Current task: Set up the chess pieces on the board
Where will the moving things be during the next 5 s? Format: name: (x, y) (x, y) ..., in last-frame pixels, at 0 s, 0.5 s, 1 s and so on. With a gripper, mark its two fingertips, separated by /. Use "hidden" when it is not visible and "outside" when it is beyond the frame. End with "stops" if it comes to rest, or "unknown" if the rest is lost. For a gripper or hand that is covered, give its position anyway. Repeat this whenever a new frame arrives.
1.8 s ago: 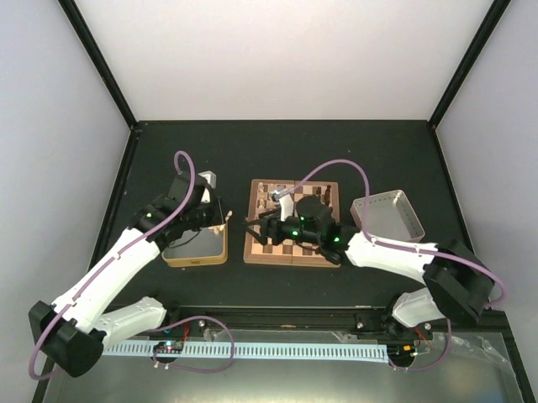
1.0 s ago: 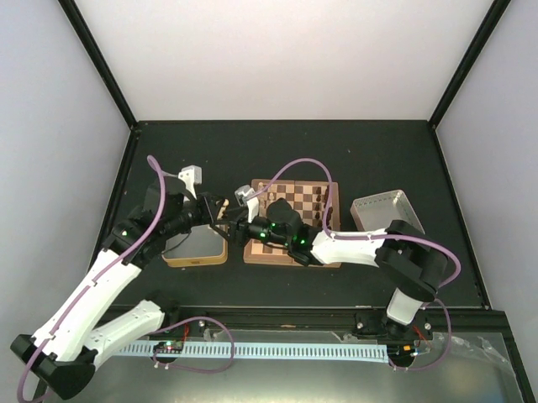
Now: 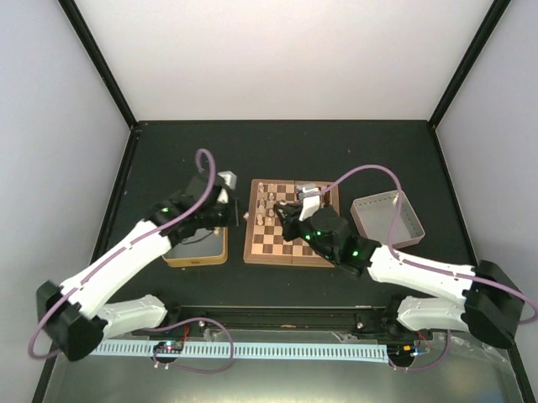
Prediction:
white chess rook: (245, 216) hidden hidden hidden (257, 246) stops
white chess bishop: (282, 203) hidden hidden hidden (295, 217) hidden hidden hidden (270, 207) (269, 194) (267, 181)
robot's left gripper: (242, 211)/(245, 211) (258, 244)/(261, 244) (257, 243)/(261, 244) (251, 244)/(261, 245) (253, 209)/(270, 210) (270, 208)/(285, 212) (281, 221)/(289, 222) (284, 226)/(287, 226) (264, 205)/(266, 205) (257, 181)/(258, 181) (259, 177)/(259, 178)
robot's right gripper: (275, 206)/(278, 205) (307, 214)/(310, 214) (308, 213)/(311, 213) (307, 214)/(310, 214) (295, 221)/(297, 219) (280, 219)/(281, 216) (280, 227)/(281, 224) (281, 232)/(283, 227) (290, 218)/(306, 203) (283, 179)/(280, 184) (276, 177)/(270, 181)

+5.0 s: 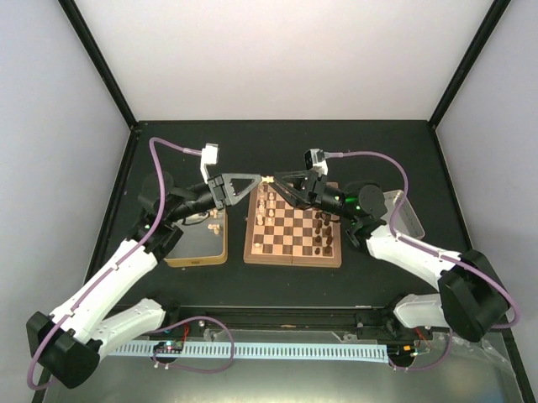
white chess bishop: (267, 180) (263, 183) hidden hidden hidden hidden hidden (259, 228) stops
robot's left gripper: (259, 177)/(259, 177) (259, 177)/(260, 178) (211, 190)/(229, 189) (184, 196)/(207, 193) (183, 197)/(207, 194) (182, 198)/(207, 195) (183, 198)/(208, 195) (199, 212)/(219, 209) (212, 235)/(220, 232) (212, 227)/(217, 226) (212, 228)/(215, 227)
robot's right gripper: (275, 177)/(270, 181) (270, 177)/(269, 178) (270, 194)/(272, 194) (259, 227)/(261, 226) (259, 226)/(261, 225) (258, 226)/(262, 224) (253, 226)/(263, 222) (278, 220)/(292, 218) (292, 220)/(305, 219) stops

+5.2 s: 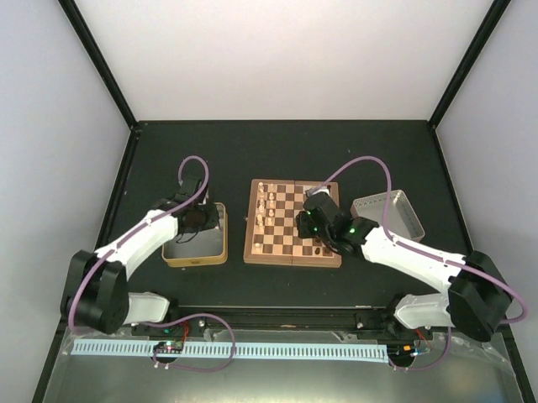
robot's left gripper: (210, 221)/(213, 220) (248, 213)/(250, 213) (274, 229)/(277, 230) (270, 229)/(273, 230) (268, 227)/(273, 229) (268, 227)/(274, 229) (267, 223)/(275, 226) (258, 213)/(267, 215) (254, 222)/(264, 223) stops
robot's right gripper: (297, 218)/(307, 218) (318, 219)/(329, 221) (332, 218)/(343, 221) stops

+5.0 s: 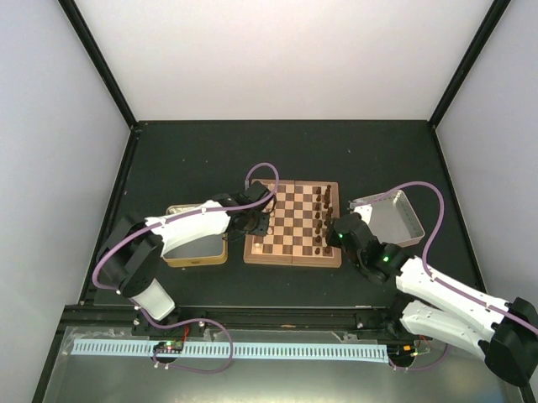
robot's left gripper: (252, 224)/(262, 226) (209, 213)/(223, 210) (196, 233)/(210, 226) (201, 232)/(211, 227) (200, 230)/(210, 224) (232, 202)/(246, 200) (258, 204)/(273, 205) (257, 210)/(267, 211) (259, 209)/(263, 209) (257, 205)/(261, 206) (245, 202)/(250, 202)
robot's right gripper: (329, 220)/(341, 223) (328, 216)/(341, 220) (317, 214)/(330, 216) (313, 212)/(325, 214) (312, 212)/(325, 214) (310, 209)/(322, 211) (315, 209)/(327, 212) (315, 209)/(327, 211) (313, 210)/(325, 212) (305, 198)/(317, 200) (290, 206)/(302, 206)

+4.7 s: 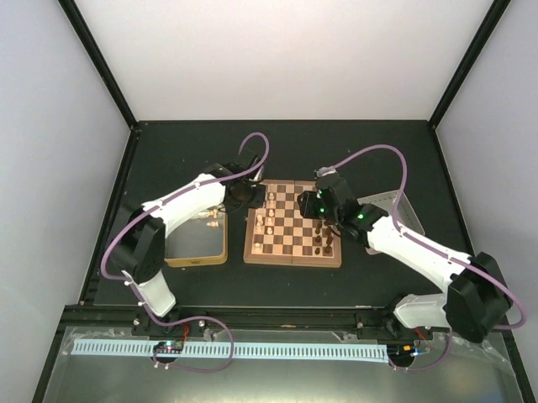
robot's left gripper: (254, 201)/(258, 201) (242, 203)/(246, 203) (238, 205)/(242, 205) (237, 205)/(242, 205) (237, 204)/(241, 204) (237, 205)/(241, 205) (236, 205)/(241, 205) (237, 205)/(241, 205) (238, 205)/(242, 205) (252, 212)/(256, 213) (257, 216)/(261, 217)
robot's right gripper: (298, 198)/(311, 199) (280, 208)/(292, 207) (258, 216)/(268, 213) (255, 215)/(263, 213) (256, 216)/(262, 214) (258, 214)/(261, 213) (260, 208)/(263, 207) (258, 207)/(261, 206) (255, 205)/(264, 203) (289, 199)/(301, 199) (301, 198)/(313, 199)

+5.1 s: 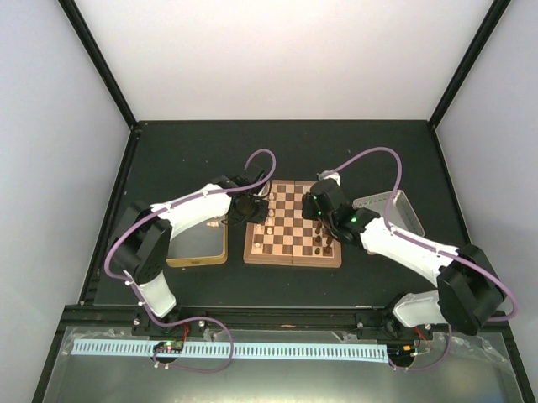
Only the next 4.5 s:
robot's right gripper: (303, 198)/(316, 200) (324, 193)/(337, 197) (338, 192)/(351, 198) (338, 192)/(352, 198) (337, 193)/(351, 199) (336, 194)/(349, 199) (335, 194)/(348, 199) (330, 196)/(344, 201) (328, 196)/(341, 201) (325, 195)/(340, 199)

